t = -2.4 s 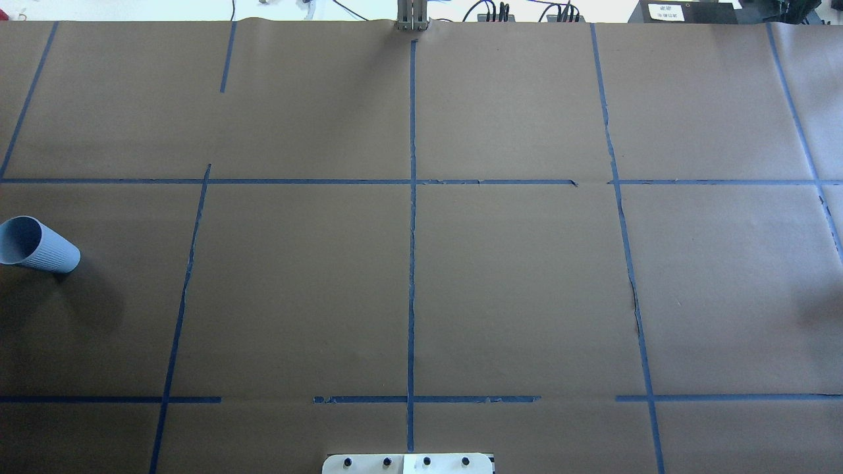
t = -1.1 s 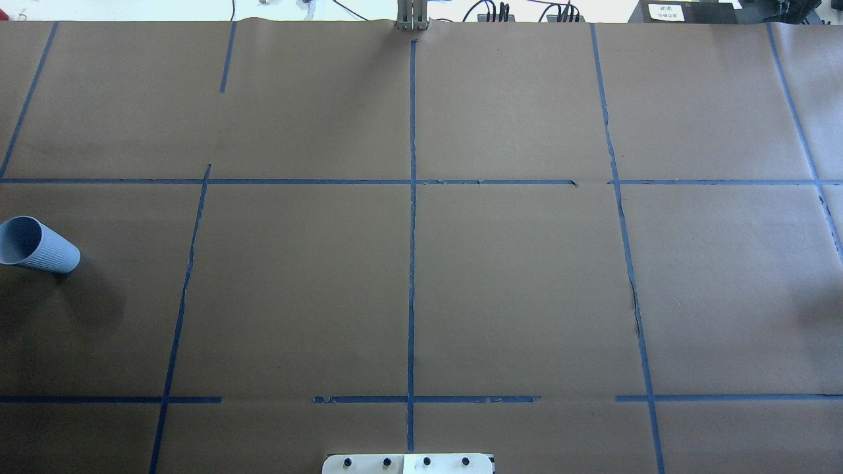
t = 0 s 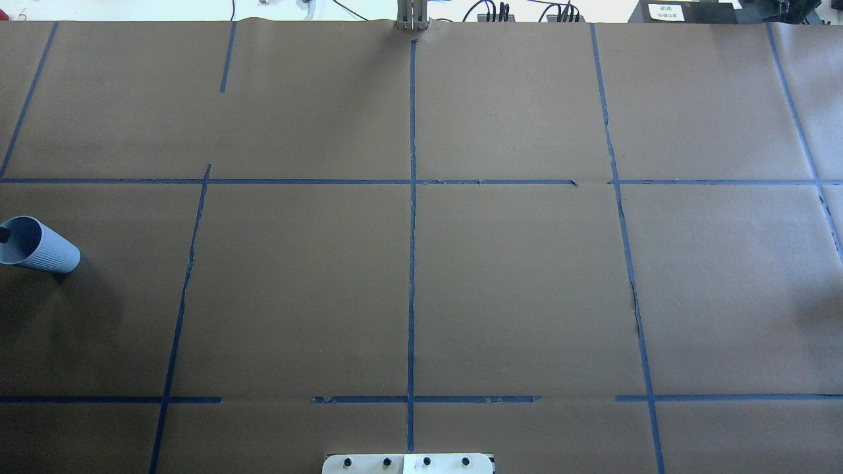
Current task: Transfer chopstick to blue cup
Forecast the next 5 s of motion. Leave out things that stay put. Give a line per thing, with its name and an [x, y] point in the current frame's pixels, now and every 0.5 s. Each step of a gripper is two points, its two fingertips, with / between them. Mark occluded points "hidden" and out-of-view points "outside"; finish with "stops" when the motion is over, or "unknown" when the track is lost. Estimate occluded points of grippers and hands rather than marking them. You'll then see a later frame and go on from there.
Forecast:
blue cup: [38, 245] [38, 245] [37, 247] [76, 217] [267, 218] [370, 244] [416, 263] stops
robot's left gripper: outside outside/[13, 248] outside/[12, 253] [46, 221]/[48, 221] [244, 221]/[247, 220] [376, 260]/[379, 260] [391, 269]/[394, 269] [389, 272]/[392, 271] [370, 255]/[412, 248] [348, 224]/[404, 210] [325, 215]/[381, 201]

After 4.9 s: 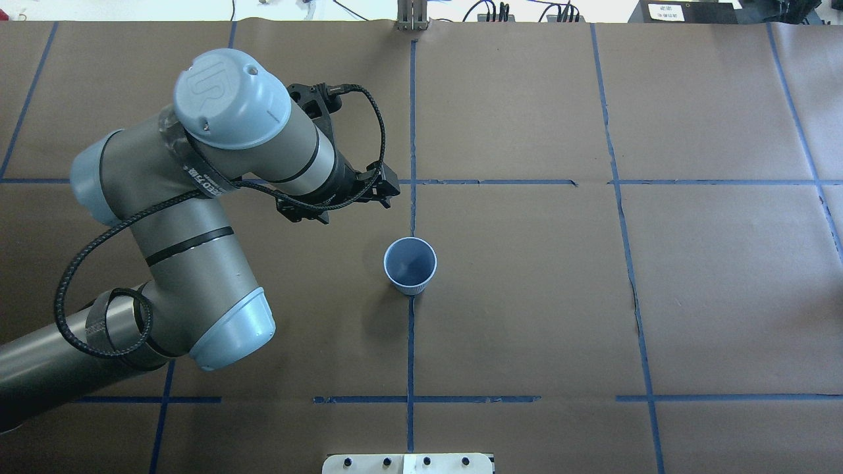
pink chopstick: hidden hidden hidden hidden hidden hidden hidden [628, 178] [502, 226] [458, 246] [435, 263]
robot's left gripper: [329, 217]/[385, 202] [321, 215]/[377, 200] [314, 217]/[370, 203] [315, 215]/[370, 201] [314, 213]/[368, 200] [297, 192]/[350, 178] [240, 167]/[294, 157] [182, 159]/[237, 159] [157, 164]/[212, 165] stops
robot's right gripper: outside outside outside outside outside outside outside [711, 164]/[716, 166] [514, 225]/[520, 227] [456, 249]/[461, 251] [443, 265]/[448, 267]

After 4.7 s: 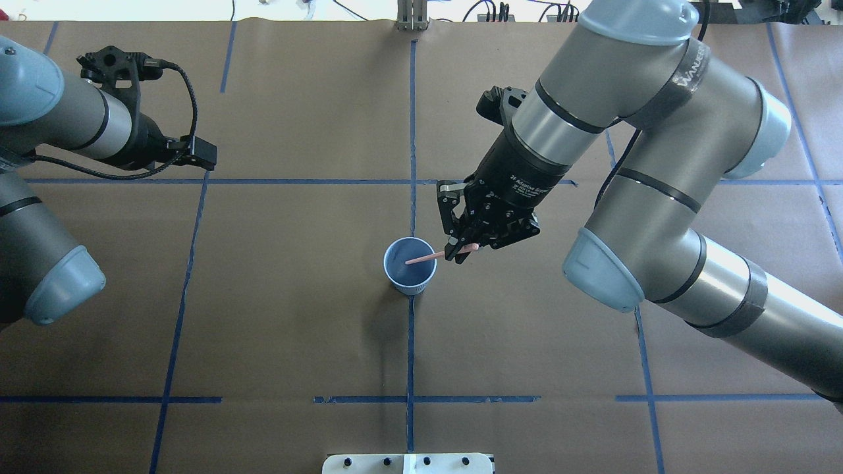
pink chopstick: [441, 254] [430, 271] [425, 282] stops
robot's left gripper: [154, 163]/[209, 164] [155, 162]/[210, 162] [155, 162]/[211, 162] [134, 175]/[189, 179] [20, 162]/[72, 180] outside outside outside outside stops
robot's right gripper: [449, 256]/[455, 257] [435, 270]/[440, 271] [421, 262]/[437, 266] [496, 195]/[546, 214] [652, 168]/[703, 186] outside outside outside outside stops

